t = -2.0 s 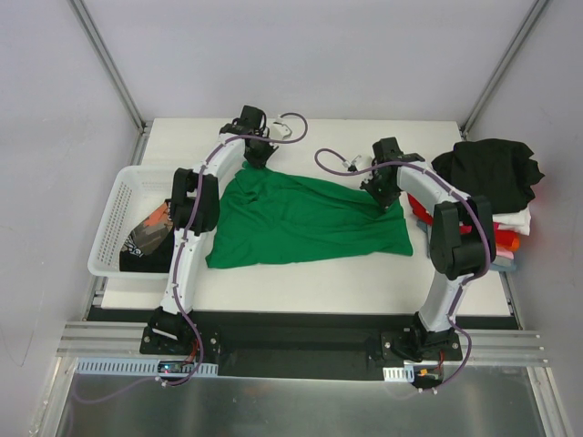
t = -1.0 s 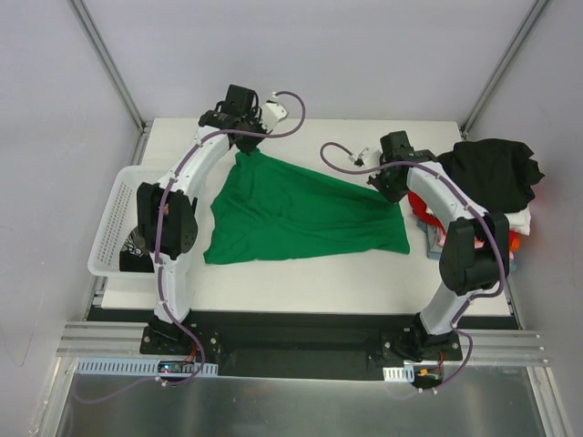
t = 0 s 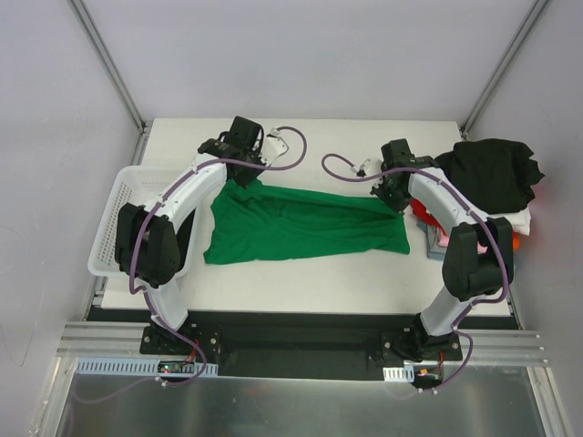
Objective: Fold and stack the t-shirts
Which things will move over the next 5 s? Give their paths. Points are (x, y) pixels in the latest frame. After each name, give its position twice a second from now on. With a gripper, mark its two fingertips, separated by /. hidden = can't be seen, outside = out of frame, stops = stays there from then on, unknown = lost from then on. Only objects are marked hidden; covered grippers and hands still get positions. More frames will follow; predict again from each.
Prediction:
robot's left gripper: (245, 178)/(245, 179) (246, 187)/(247, 188) (248, 196)/(248, 197) (245, 209)/(246, 210) (237, 217)/(246, 229) (244, 191)/(254, 204) (240, 191)/(250, 202) (243, 194)/(252, 205) (246, 204)/(252, 211) (248, 210)/(249, 211) (241, 212)/(242, 213)
robot's right gripper: (398, 210)/(398, 210) (397, 213)/(397, 213) (395, 218)/(395, 218) (395, 222)/(395, 222) (395, 225)/(395, 225) (397, 225)/(397, 225) (396, 227)/(401, 221) stops

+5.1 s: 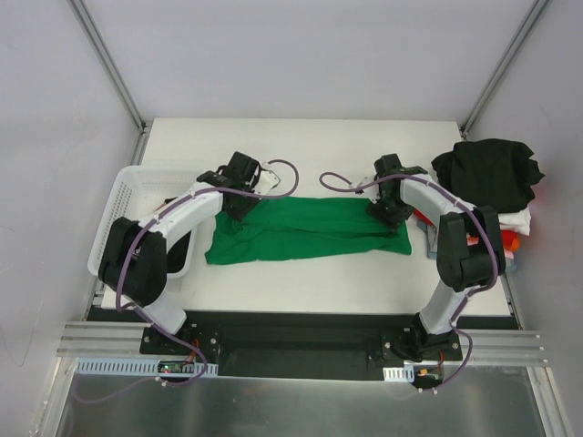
robot's left gripper: (238, 213)/(239, 214) (231, 218)/(236, 223) (231, 218)/(236, 223) (228, 235)/(229, 236) (221, 234)/(222, 235) (212, 223)/(221, 233) (220, 211)/(229, 221) (224, 217)/(226, 219) (219, 225)/(219, 226) (208, 231)/(212, 235) (207, 208)/(222, 221)

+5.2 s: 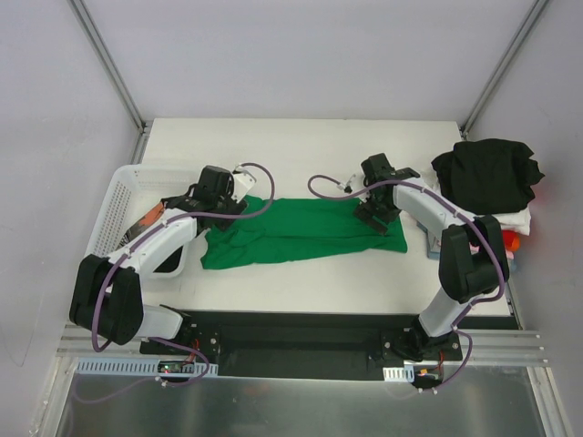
robot's left gripper: (208, 202)/(225, 217) (215, 206)/(238, 228) (219, 204)/(242, 226) (224, 208)/(246, 230) (225, 226)/(245, 248) (227, 221)/(247, 243) (228, 220)/(248, 241) (231, 208)/(252, 226) (241, 188)/(261, 205) (235, 183)/(255, 201) (235, 170)/(252, 192)
robot's right gripper: (383, 231)/(399, 209) (378, 230)/(395, 207) (370, 234)/(386, 211) (370, 234)/(386, 211) (371, 238)/(386, 215) (370, 242)/(385, 222) (371, 245)/(385, 225) (372, 253)/(387, 233) (361, 264)/(373, 241) (358, 269)/(368, 246) (350, 273)/(358, 249)

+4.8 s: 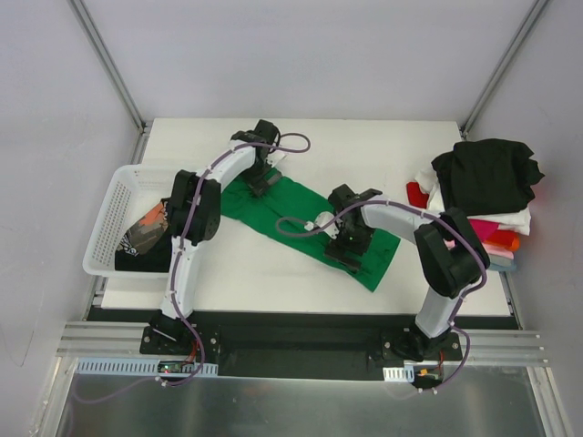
green t-shirt: (310, 226) (309, 226) (309, 225) (308, 223) (307, 221) (308, 220) (308, 219) (307, 216) (303, 213) (301, 212) (297, 213)
robot's left gripper: (234, 174)/(252, 195) (237, 166)/(253, 189) (238, 165)/(254, 189) (238, 166)/(254, 189) (241, 162)/(257, 185) (248, 157)/(263, 180) (261, 150)/(276, 174) (274, 138)/(287, 162) (280, 131)/(293, 156) (275, 128)/(288, 152) (275, 125)/(290, 149)
robot's right gripper: (353, 271)/(363, 247) (346, 277)/(352, 251) (345, 276)/(352, 249) (348, 264)/(356, 237) (343, 266)/(349, 237) (334, 270)/(337, 241) (317, 273)/(318, 243) (299, 270)/(298, 241) (284, 273)/(282, 244) (282, 277)/(278, 247) (277, 277)/(272, 248)

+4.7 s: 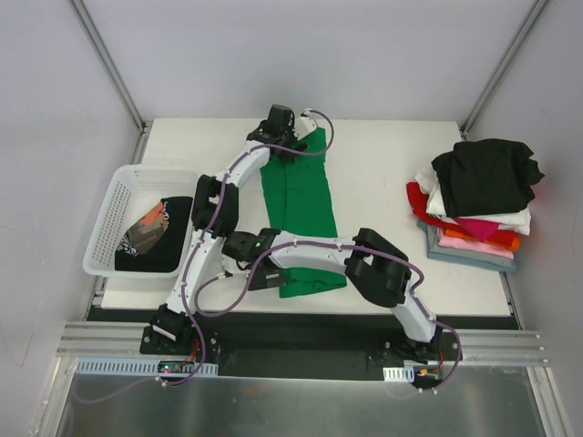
green t-shirt: (301, 212) (296, 214) (294, 214) (294, 214) (294, 214) (294, 214) (294, 214) (294, 214) (294, 214) (294, 214) (293, 221)
robot's left gripper: (274, 128)/(288, 152) (281, 114)/(296, 140) (277, 97)/(295, 124) (268, 107)/(286, 135) (236, 140)/(256, 167) (228, 181)/(246, 206) (219, 179)/(239, 202) (218, 180)/(238, 203) (218, 184)/(238, 207) (217, 187)/(237, 210) (217, 189)/(236, 212)
robot's right gripper: (281, 277)/(277, 248) (271, 277)/(265, 247) (263, 279)/(258, 249) (263, 269)/(259, 239) (289, 275)/(287, 243) (309, 294)/(307, 263) (306, 307)/(303, 275) (304, 306)/(302, 275) (305, 303)/(302, 275) (303, 293)/(301, 276) (299, 283)/(299, 283)

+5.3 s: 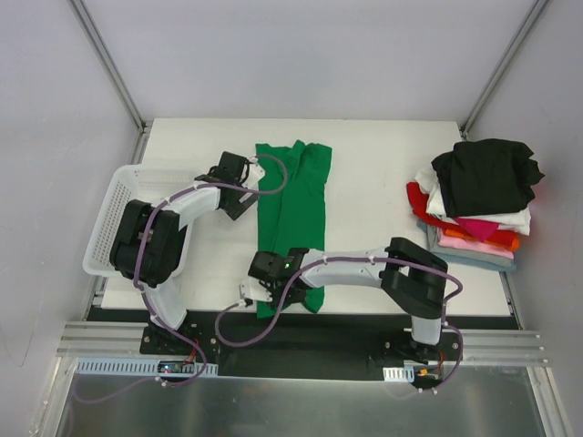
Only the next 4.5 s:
green t-shirt: (291, 226) (291, 233) (291, 225) (291, 220) (291, 217) (292, 211) stops
robot's left gripper: (212, 188)/(232, 210) (211, 184)/(232, 206) (212, 184)/(233, 206) (213, 184)/(233, 206) (213, 185)/(233, 206) (214, 186)/(234, 207) (214, 186)/(235, 207) (211, 184)/(232, 205) (207, 176)/(230, 196) (202, 168)/(226, 187)
robot's right gripper: (295, 298)/(295, 298) (297, 313)/(297, 313) (287, 269)/(287, 269) (299, 237)/(299, 237) (298, 235)/(298, 235) (298, 228)/(298, 228) (299, 222)/(299, 209) (302, 209)/(302, 197) (303, 224)/(304, 201) (300, 258)/(300, 235)

